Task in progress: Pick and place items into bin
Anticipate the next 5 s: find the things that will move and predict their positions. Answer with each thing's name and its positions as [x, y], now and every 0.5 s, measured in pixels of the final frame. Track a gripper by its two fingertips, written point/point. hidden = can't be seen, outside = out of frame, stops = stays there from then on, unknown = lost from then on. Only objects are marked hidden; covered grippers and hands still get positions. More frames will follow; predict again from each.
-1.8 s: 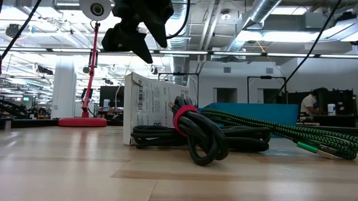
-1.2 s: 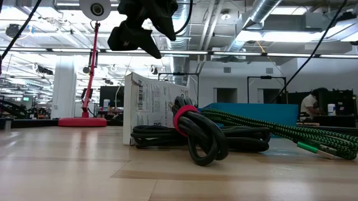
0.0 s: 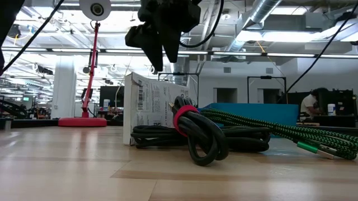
white cardboard box: [157, 110] [157, 110] [157, 110] [156, 110] [156, 110] [156, 110] [154, 111] [152, 112] [156, 101] [161, 86] [170, 58]
robot's left gripper: [161, 71]/[172, 64] [160, 71]/[171, 63] [158, 84]/[169, 76] [161, 83]/[172, 76] [161, 84]/[172, 77] [153, 95]/[163, 89] [153, 107]/[163, 102] [139, 122]/[146, 122] [137, 122]/[139, 122] [147, 99]/[148, 98] [162, 61]/[163, 62]

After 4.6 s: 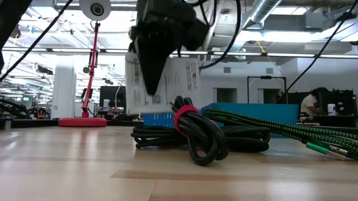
white cardboard box: [162, 84] [170, 58] [172, 65] [170, 72] [172, 74] [173, 75] [184, 93] hidden hidden hidden hidden
robot's left gripper: [149, 93]/[150, 92] [164, 61]/[165, 61] [162, 71]/[162, 72] [165, 79]/[165, 79] [166, 80]/[166, 80] [166, 80]/[166, 80] [166, 80]/[166, 80] [166, 80]/[166, 80] [167, 79]/[168, 79] [188, 67]/[190, 68] outside

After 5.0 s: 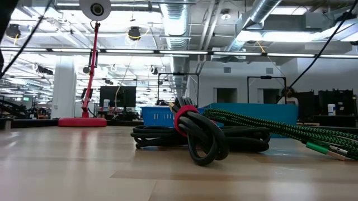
green braided cable: [292, 133] [292, 133] [292, 133] [292, 133] [292, 133] [292, 133] [292, 133] [294, 136] [279, 106] [262, 70] [246, 50]
robot's left gripper: outside outside [112, 4]/outside [115, 28]/[111, 22] [114, 31]/[110, 25] [108, 43]/[104, 37] stops
robot's right gripper: outside outside outside [277, 47]/[278, 54] [295, 100]/[294, 105] [285, 92]/[286, 103] [283, 111]/[285, 119] [298, 150]/[299, 149] [302, 153]/[302, 153] [290, 100]/[291, 100] [241, 60]/[242, 59]

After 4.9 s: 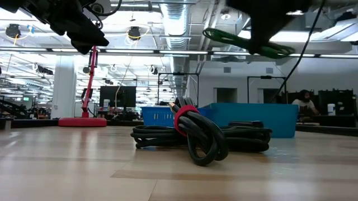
green braided cable: [249, 44] [239, 66] hidden hidden hidden hidden hidden hidden hidden hidden hidden
robot's left gripper: [108, 42]/[104, 36] [108, 42]/[104, 36] [108, 43]/[104, 36] [108, 43]/[104, 37] [107, 45]/[103, 39] [122, 25]/[119, 17] [130, 23]/[119, 18] [131, 51]/[114, 53] [159, 48]/[146, 54] [170, 43]/[152, 54] [188, 49]/[167, 60]
robot's right gripper: [251, 54]/[251, 54] [240, 75]/[241, 74] [234, 76]/[240, 71] [224, 57]/[232, 56] outside/[222, 11] [251, 4]/[255, 11] [268, 16]/[273, 21] [302, 16]/[304, 21] [313, 19]/[315, 24] [316, 21]/[317, 26] [319, 21]/[320, 25]

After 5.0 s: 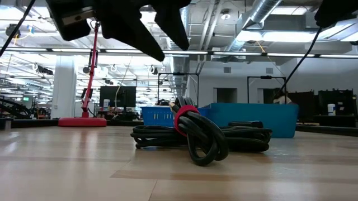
black cable with red strap: [200, 131] [200, 131] [200, 131] [200, 131] [200, 131] [202, 131] [209, 130] [213, 129] [207, 113] [194, 77] [189, 48]
robot's left gripper: [188, 49]/[167, 60] [187, 79]/[163, 90] [192, 87]/[168, 100] [196, 83]/[173, 95] [196, 83]/[173, 95] [198, 85]/[176, 97] [195, 115]/[171, 126] [194, 116]/[174, 125] [181, 117]/[177, 119] [185, 65]/[182, 67] [173, 40]/[171, 41]
robot's right gripper: [319, 21]/[320, 25] [337, 14]/[336, 20] [338, 14]/[337, 20] [338, 14]/[337, 20] [335, 15]/[334, 21] [335, 14]/[334, 20] [331, 16]/[331, 21] stops

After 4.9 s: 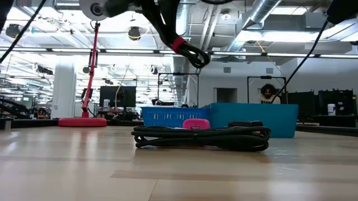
black cable with red strap: [185, 49] [208, 42] [231, 35] [236, 49] [235, 61] [233, 63] [234, 70] [235, 76] hidden hidden hidden
robot's left gripper: [171, 41]/[169, 42] [193, 45]/[192, 45] [223, 38]/[223, 39] [230, 57]/[230, 57] [228, 63]/[228, 64] [225, 65]/[225, 65] [227, 66]/[227, 66] [228, 65]/[229, 65] [222, 70]/[224, 69] [192, 33]/[191, 30] outside
robot's right gripper: [332, 15]/[332, 21] [332, 15]/[332, 21] [332, 15]/[332, 21] [332, 15]/[332, 21] [332, 15]/[331, 21] [333, 16]/[332, 21] [332, 16]/[331, 21] [332, 15]/[331, 21] [332, 15]/[331, 21] [331, 14]/[330, 20] outside/[282, 9]

